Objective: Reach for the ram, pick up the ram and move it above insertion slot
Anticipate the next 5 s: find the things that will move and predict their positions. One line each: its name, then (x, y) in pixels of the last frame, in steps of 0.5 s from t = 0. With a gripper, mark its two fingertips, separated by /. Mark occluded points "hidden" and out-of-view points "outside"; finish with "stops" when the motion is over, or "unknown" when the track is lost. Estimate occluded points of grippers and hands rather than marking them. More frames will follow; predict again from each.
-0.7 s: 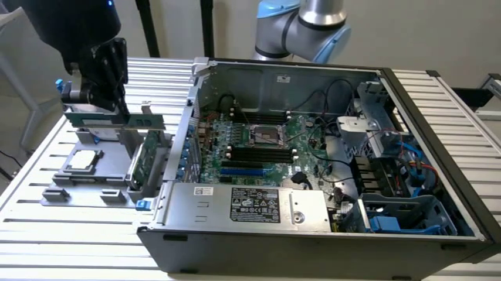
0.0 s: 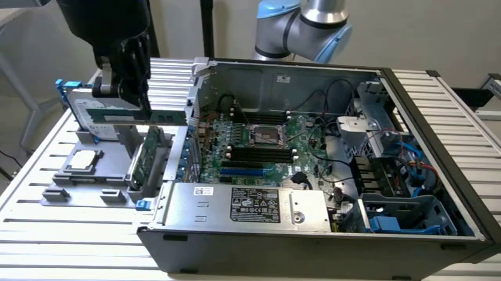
green RAM stick: (137, 117) (154, 117) (170, 117) (187, 116) (203, 115) (218, 113) (228, 108) (237, 103) (243, 98) (249, 93) (254, 89)
gripper: (149, 116)/(148, 118) (166, 116)/(165, 118) (182, 116)/(182, 118) (199, 117)/(199, 119) (215, 116)/(215, 118) (230, 114)/(230, 116) (240, 110)/(240, 112) (247, 105)/(247, 106) (253, 99)/(254, 101) (259, 94)/(259, 95) (263, 89)/(263, 91)

